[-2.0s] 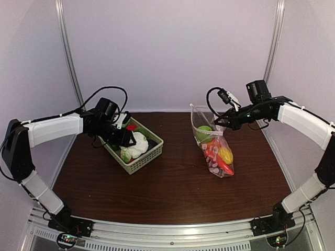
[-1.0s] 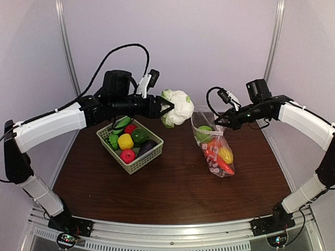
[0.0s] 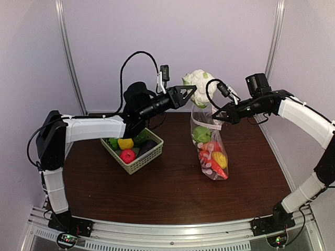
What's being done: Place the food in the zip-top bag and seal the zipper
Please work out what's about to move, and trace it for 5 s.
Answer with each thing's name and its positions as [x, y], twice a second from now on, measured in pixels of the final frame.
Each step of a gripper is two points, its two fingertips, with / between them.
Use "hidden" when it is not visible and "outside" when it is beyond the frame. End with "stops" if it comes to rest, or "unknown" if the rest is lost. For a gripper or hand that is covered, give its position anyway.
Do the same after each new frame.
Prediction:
white cauliflower: [199, 88] [199, 112] [204, 119] [201, 121] [201, 129] [198, 132] [200, 134] [200, 135] [202, 137] [206, 119] [203, 129]
clear zip-top bag: [209, 143] [212, 144] [218, 139] [210, 144] [217, 146] [212, 151] [215, 151] [215, 152] [218, 152] [210, 141] [199, 127]
green cabbage: [202, 135] [202, 136] [209, 137] [201, 143] [210, 145] [203, 151] [206, 151] [207, 152] [212, 151] [203, 140] [186, 132]
orange carrot: [214, 165] [217, 165] [224, 164] [214, 174] [229, 168] [223, 176] [225, 176] [224, 177] [227, 175] [214, 168] [191, 155]
yellow corn: [219, 159] [223, 158] [232, 160] [222, 170] [235, 162] [228, 172] [232, 171] [232, 172] [236, 171] [219, 164] [194, 151]
robot's left gripper: [191, 89]/[196, 88] [190, 113]/[195, 114] [198, 116]/[204, 119] [191, 109]/[209, 118] [174, 118]/[188, 114] [174, 136]/[183, 130] [179, 142]/[186, 137] [182, 136]/[189, 131] [187, 144]/[191, 141] [200, 112]/[200, 112] [192, 107]/[192, 107]
robot's right gripper: [213, 117]/[213, 117] [214, 114]/[214, 114] [215, 111]/[215, 111] [214, 114]/[214, 114] [212, 120]/[212, 120] [210, 123]/[210, 123] [210, 123]/[210, 123] [210, 123]/[210, 123] [210, 125]/[210, 124] [212, 114]/[212, 114] [219, 107]/[219, 107]

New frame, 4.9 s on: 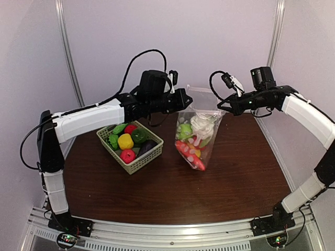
white cauliflower: [203, 128] [210, 135] [214, 139] [216, 141] [217, 143] [230, 133] [226, 138] [224, 140] [224, 140] [219, 141] [215, 142]
clear zip-top bag: [198, 127] [205, 130] [208, 133] [209, 133] [210, 132] [222, 125] [215, 129] [214, 131] [214, 131] [212, 135] [209, 134]
yellow-green mango: [139, 135] [139, 135] hidden hidden hidden [139, 135] [139, 135] [139, 135] [145, 121] [194, 102] [204, 119]
green cabbage: [185, 131] [193, 136] [197, 139] [199, 140] [200, 139] [213, 133] [210, 136] [209, 137] [209, 137] [207, 136] [202, 136]
orange carrot: [189, 155] [200, 155] [205, 156] [205, 156] [205, 155] [219, 147] [216, 149] [215, 149] [215, 149] [212, 149] [207, 149]
robot's left gripper: [192, 101]/[192, 101] [199, 110]/[199, 110] [201, 119]/[201, 119] [202, 115]/[202, 115] [201, 115]/[202, 115] [149, 110]/[164, 107] [130, 130]/[149, 131] [133, 134]/[147, 134] [136, 125]/[149, 125] [188, 100]/[197, 98] [202, 114]/[211, 109]
robot's right gripper: [219, 106]/[219, 106] [223, 109]/[225, 108] [209, 112]/[219, 107] [220, 104]/[226, 101] [223, 108]/[223, 108] [232, 97]/[232, 97] [217, 107]/[217, 107] [215, 110]/[215, 110] [214, 110]/[214, 110] [211, 107]/[211, 107] [210, 104]/[210, 104]

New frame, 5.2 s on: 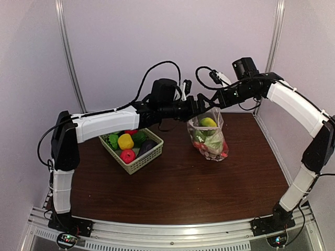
white cauliflower: [214, 142] [215, 141] [215, 142] [215, 143] [215, 144] [215, 144] [215, 144] [215, 144] [215, 144] [214, 147] [207, 163]
clear zip-top bag: [208, 134] [208, 131] [208, 129] [208, 130] [208, 131] [208, 131] [208, 131] [208, 131] [208, 132] [209, 136] [211, 155]
yellow-green mango: [208, 125] [200, 137] [200, 138] [200, 139] [200, 140] [200, 140] [200, 140] [200, 141] [200, 141] [201, 146] [206, 176]
yellow lemon: [126, 142] [126, 142] [126, 142] [126, 142] [126, 142] [127, 141] [133, 132] [181, 105] [207, 117] [207, 141] [218, 166]
green cabbage: [200, 136] [204, 134] [205, 133] [205, 134] [205, 134] [205, 134] [205, 134] [205, 134] [205, 134] [204, 138] [191, 168]
orange carrot: [206, 149] [209, 151] [209, 152] [209, 152] [209, 152] [209, 152] [209, 152] [209, 152] [209, 152] [208, 155] [196, 185]
yellow corn: hidden hidden hidden [216, 135] [216, 135] [216, 135] [216, 135] [216, 135] [216, 135] [212, 140] [181, 180]
robot's left gripper: [200, 113]/[214, 105] [177, 92]/[194, 88] [122, 126]/[142, 126] [112, 141]/[132, 140] [115, 141]/[133, 138] [119, 143]/[133, 140] [119, 132]/[132, 129] [176, 102]/[188, 100] [198, 116]/[212, 113] [191, 106]/[209, 106] [157, 120]/[167, 138]
robot's right gripper: [210, 104]/[210, 104] [214, 103]/[214, 103] [214, 106]/[214, 106] [214, 107]/[214, 107] [214, 108]/[214, 108] [214, 108]/[214, 108] [214, 109]/[214, 109] [214, 109]/[214, 109] [214, 109]/[214, 109] [214, 110]/[214, 110] [218, 113]/[218, 113]

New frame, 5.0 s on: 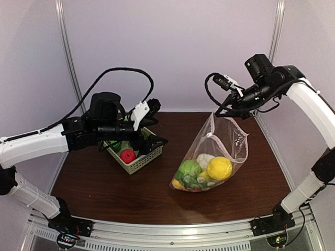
clear zip-top bag: [211, 157] [208, 164] [204, 161] [205, 161] [202, 159] [198, 155] [198, 157] [198, 158] [197, 157] [195, 157] [193, 156]
yellow-green mango: [206, 178] [209, 185] [203, 183] [203, 184] [199, 181] [192, 176] [192, 177] [192, 176] [191, 175] [190, 175] [188, 174]
yellow lemon: [219, 168] [218, 170] [210, 168] [206, 168] [195, 163] [190, 158] [189, 159] [189, 158] [189, 157] [188, 157] [186, 155]
green cabbage: [189, 171] [191, 182] [187, 179] [186, 179] [184, 176] [179, 168] [178, 169] [178, 169] [178, 168] stops
orange carrot: [195, 187] [197, 199] [191, 195] [192, 196] [188, 192] [180, 185] [180, 186] [179, 185] [179, 185] stops
yellow corn: [178, 184] [181, 200] [175, 194] [176, 196] [173, 191] [166, 182] stops
robot's left gripper: [158, 123]/[168, 141] [192, 143]/[198, 164] [188, 136]/[198, 149] [184, 134]/[192, 144] [192, 139]/[192, 139] [186, 136]/[186, 136] [187, 140]/[187, 140] [187, 137]/[187, 137] [185, 135]/[185, 135] [184, 135]/[184, 135] [175, 133]/[175, 133]
robot's right gripper: [217, 115]/[217, 115] [205, 123]/[205, 123] [204, 123]/[204, 123] [203, 123]/[203, 123] [203, 123]/[203, 123] [214, 123]/[214, 118] [204, 129]/[201, 120] [187, 129]/[186, 122] [183, 133]/[181, 127] [181, 130]/[181, 128] [182, 128]/[182, 127]

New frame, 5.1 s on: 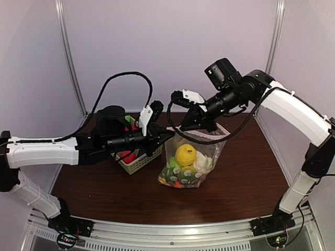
white cauliflower: [200, 164] [198, 161] [196, 159] [196, 159] [198, 161] [213, 150] [228, 151] [231, 166] [229, 172] stops
clear zip-top bag: [192, 156] [191, 154] [189, 152] [188, 152] [191, 153] [212, 141] [227, 146] [226, 168] [221, 175] stops
yellow-green mango: [188, 174] [187, 171] [187, 169] [186, 169] [186, 171] [200, 155] [212, 155] [213, 172] [210, 176] stops
yellow lemon: [186, 155] [183, 153] [181, 152] [180, 151] [184, 152] [204, 138] [221, 146] [222, 175] [218, 186] stops
green cabbage: [176, 166] [175, 166] [174, 166] [173, 166] [173, 164] [191, 145] [210, 143] [214, 158] stops
orange carrot: [177, 183] [178, 183] [179, 183] [179, 183] [177, 182] [188, 161] [210, 148] [226, 151] [230, 154] stops
yellow corn: [164, 180] [165, 182] [166, 183] [165, 183] [163, 180] [178, 156] hidden hidden [210, 150] stops
robot's left gripper: [174, 133]/[174, 133] [167, 131]/[167, 131] [163, 130]/[163, 130] [162, 130]/[162, 130] [166, 130]/[166, 130] [209, 110]/[209, 110] [217, 116]/[218, 116] [204, 137]/[209, 143] [156, 114]/[172, 125] [98, 111]/[119, 118] [90, 123]/[111, 129]
robot's right gripper: [182, 128]/[182, 127] [198, 124]/[198, 123] [215, 122]/[215, 122] [222, 123]/[222, 122] [225, 124]/[225, 117] [239, 97]/[244, 91] [243, 97]/[248, 92] [239, 99]/[244, 94] [240, 107]/[252, 102] [252, 104]/[270, 103] [251, 112]/[269, 112]

